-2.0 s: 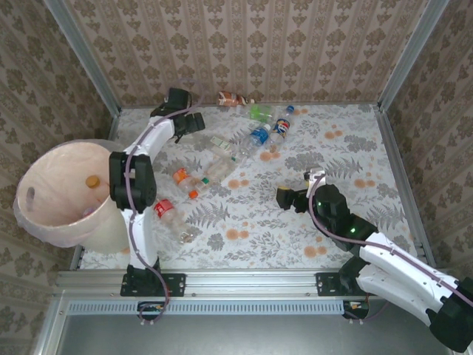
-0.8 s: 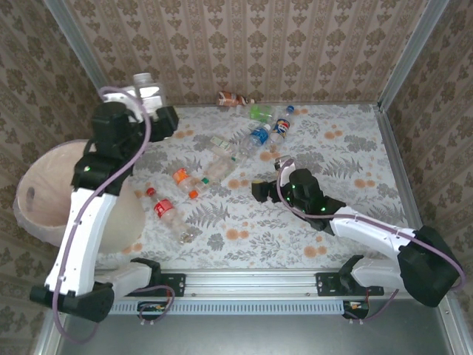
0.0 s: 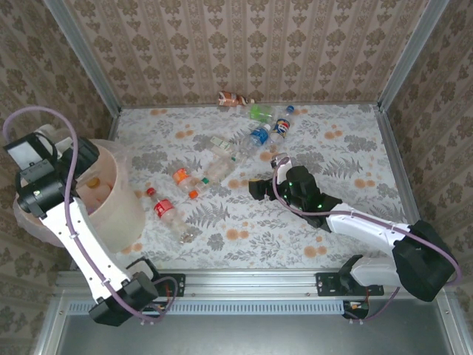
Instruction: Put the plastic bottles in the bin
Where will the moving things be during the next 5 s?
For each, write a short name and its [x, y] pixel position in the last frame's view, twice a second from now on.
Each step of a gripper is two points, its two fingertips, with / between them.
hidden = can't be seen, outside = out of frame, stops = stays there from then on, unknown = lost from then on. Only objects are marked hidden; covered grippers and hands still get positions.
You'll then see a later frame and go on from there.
clear square bottle with white cap: [71, 156] [76, 164] [83, 163] [83, 163] [83, 163] [82, 162] [78, 160] [86, 158] [113, 136] [165, 129] [221, 139]
robot's left gripper: [62, 169]/[86, 148] [64, 186]/[83, 162] [86, 170]/[103, 149] [86, 170]/[103, 148] [84, 174]/[102, 150] [80, 175]/[101, 152] [71, 172]/[95, 150] [75, 174]/[96, 151] [84, 145]/[105, 129] [167, 126]/[187, 131] [213, 132]/[234, 152]
robot's right gripper: [251, 181]/[273, 172] [249, 180]/[271, 171] [248, 181]/[270, 171] [248, 181]/[270, 171] [248, 181]/[270, 171] [248, 181]/[270, 171] [246, 179]/[268, 169] [244, 179]/[266, 169] [227, 162]/[247, 151] [246, 136]/[261, 137] [242, 126]/[252, 130]

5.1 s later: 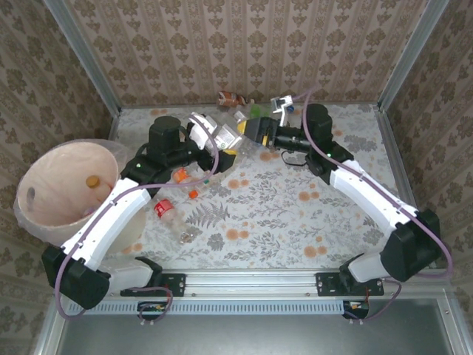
clear square bottle with white cap: [224, 141] [227, 137] [233, 136] [231, 145] [227, 151] [196, 142] [85, 128] [73, 161] [84, 171] [95, 190] hidden
robot's left gripper: [215, 131]/[235, 152] [220, 131]/[238, 152] [217, 132]/[233, 154] [212, 139]/[223, 162] [224, 152]/[226, 164] [200, 138]/[210, 147] [69, 140]/[87, 133] [71, 169]/[78, 157] [77, 172]/[83, 156] [75, 174]/[89, 149] [120, 145]/[146, 133]
robot's right gripper: [239, 128]/[248, 133] [231, 137]/[240, 140] [235, 136]/[241, 136] [243, 144]/[245, 136] [233, 154]/[233, 143] [244, 134]/[260, 117] [258, 128]/[282, 121] [259, 135]/[283, 129] [259, 137]/[283, 131] [259, 139]/[283, 135] [270, 139]/[292, 147]

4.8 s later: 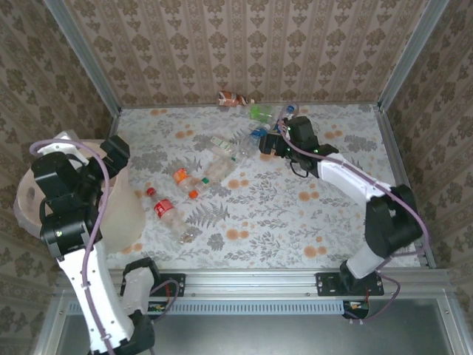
Pepsi bottle with blue cap: [281, 129] hidden [283, 131] [289, 136] [281, 143] [256, 149] [253, 149] [195, 145] [135, 150] [94, 166] [87, 183]
water bottle with blue label: [254, 141] [254, 141] [257, 142] [261, 144] stops
robot's left gripper: [91, 158]/[117, 140] [169, 140]/[196, 138] [166, 136]/[195, 135] [181, 135]/[207, 134] [217, 137]/[238, 136] [250, 137]/[269, 138] [252, 132]/[262, 132] [193, 121]/[208, 121] [106, 117]/[128, 116] [55, 137]/[78, 130] [61, 172]/[80, 161]
robot's right gripper: [265, 142]/[289, 146] [269, 135]/[288, 142] [275, 141]/[288, 146] [287, 157]/[300, 161] [276, 167]/[287, 168] [253, 172]/[262, 168] [247, 173]/[259, 165] [262, 161]/[283, 151] [265, 161]/[288, 155] stops

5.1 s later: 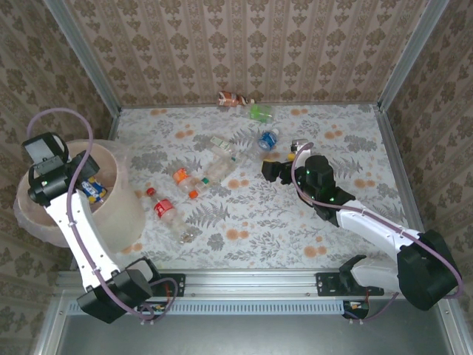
Pepsi bottle with blue cap: [89, 186] [86, 199] hidden [84, 199] stops
Coca-Cola bottle with red cap: [171, 216] [171, 216] [171, 216] [171, 216] [171, 216] [171, 216] [172, 215] [180, 211] [181, 209] [186, 192] [189, 160]
robot's left gripper: [63, 176]/[85, 163] [56, 176]/[86, 157] [95, 150]/[129, 140] [166, 132]/[199, 131] [176, 172]/[203, 165] [157, 209]/[181, 194] [155, 214]/[174, 200] [165, 210]/[181, 199] [172, 203]/[185, 196] [176, 184]/[190, 179] [186, 155]/[201, 153]
robot's right gripper: [265, 160]/[288, 156] [265, 160]/[288, 156] [266, 161]/[288, 157] [270, 159]/[293, 156] [275, 163]/[298, 161] [276, 162]/[299, 161] [276, 163]/[299, 162] [276, 164]/[300, 163] [275, 164]/[299, 163] [273, 165]/[296, 163] [265, 169]/[286, 165]

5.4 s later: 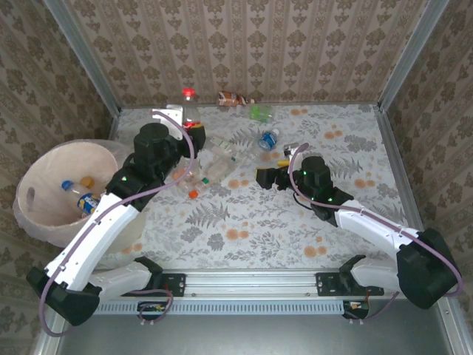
Coca-Cola bottle with red cap: [191, 134] [139, 115] [50, 135] [46, 175] [67, 172] [89, 169] stops
robot's left gripper: [184, 124]/[200, 126] [124, 103]/[145, 103] [40, 130]/[62, 123] [29, 180]/[47, 169] [67, 169]/[88, 158] [67, 170]/[98, 154] [89, 144]/[122, 131] [148, 131]/[180, 125] [170, 147]/[197, 139] [167, 166]/[190, 155] [173, 183]/[194, 170]
robot's right gripper: [257, 170]/[277, 164] [255, 170]/[276, 163] [254, 168]/[274, 161] [252, 167]/[272, 159] [252, 167]/[272, 158] [252, 168]/[272, 159] [252, 168]/[272, 159] [257, 164]/[279, 157] [267, 170]/[290, 164] [270, 172]/[294, 166] [272, 172]/[295, 166]

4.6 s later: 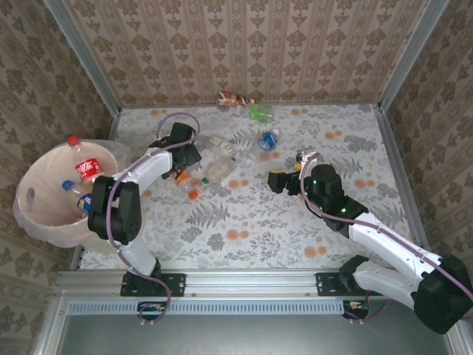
robot's left gripper: [168, 170]/[190, 158] [174, 184]/[193, 171] [176, 175]/[189, 167] [170, 153]/[180, 148] [151, 116]/[163, 113] [114, 122]/[129, 118] [68, 155]/[84, 147] [38, 190]/[52, 179] [59, 177]/[78, 163] [153, 141]/[184, 136] [208, 159]/[231, 165]
robot's right gripper: [271, 172]/[294, 166] [272, 172]/[296, 166] [273, 172]/[297, 166] [273, 172]/[297, 167] [272, 172]/[296, 167] [269, 173]/[292, 168] [263, 171]/[286, 165] [260, 169]/[283, 163] [260, 170]/[282, 164] [257, 164]/[280, 163] [270, 165]/[294, 166]

